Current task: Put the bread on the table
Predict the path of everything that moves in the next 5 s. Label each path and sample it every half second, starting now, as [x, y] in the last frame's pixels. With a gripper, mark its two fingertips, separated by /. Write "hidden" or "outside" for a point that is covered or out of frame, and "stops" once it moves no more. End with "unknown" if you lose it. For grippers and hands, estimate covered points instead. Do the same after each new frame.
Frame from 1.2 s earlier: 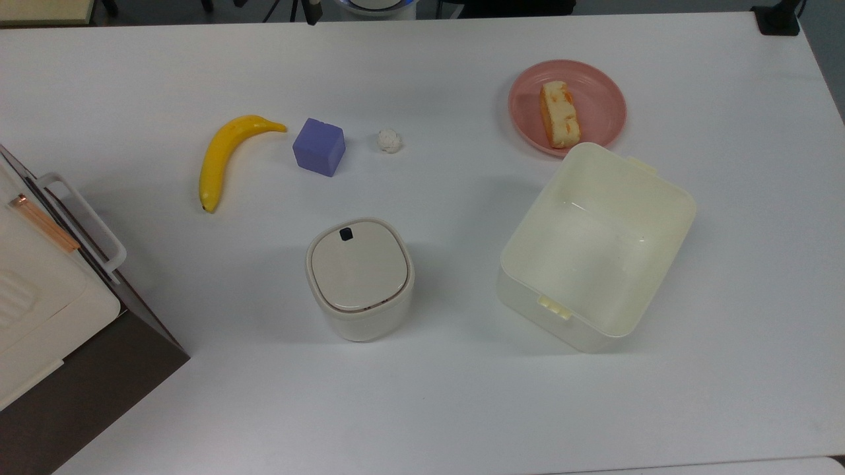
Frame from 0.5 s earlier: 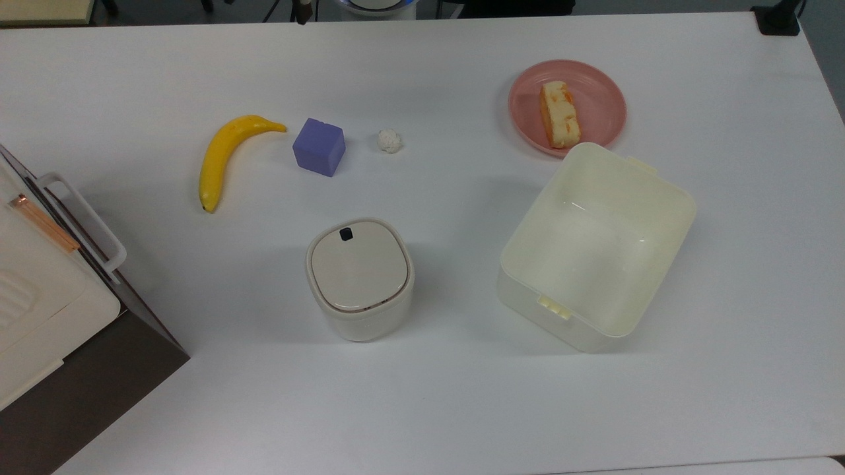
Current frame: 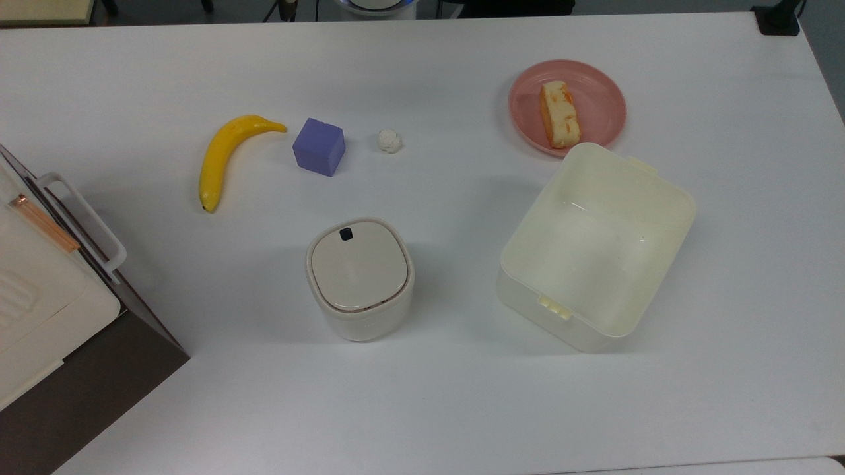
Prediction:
robot gripper: [215, 0]/[287, 20] [211, 0]/[283, 20] outside outside outside outside [440, 77]/[502, 84] [470, 73]/[524, 78] [508, 71]/[554, 72] [528, 84]/[571, 82] [523, 97]/[553, 94]

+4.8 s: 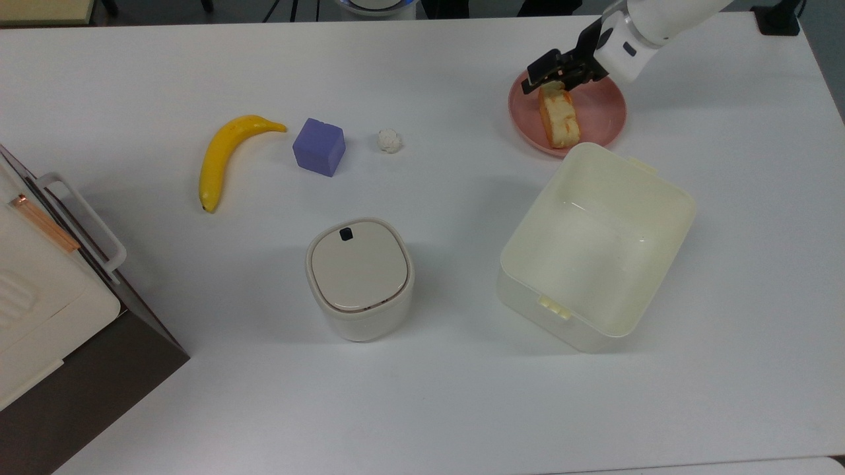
piece of toasted bread: [560, 115] [542, 128] [550, 124] [484, 135] [435, 150] [431, 162] stops
pink plate: [568, 108] [550, 117] stops
robot gripper: [526, 92]/[568, 88] [521, 103]/[534, 100] [530, 99]/[537, 97] [470, 106]/[477, 106] [419, 118]/[433, 120] [400, 119]/[438, 126] [318, 80]/[382, 105] outside outside outside outside

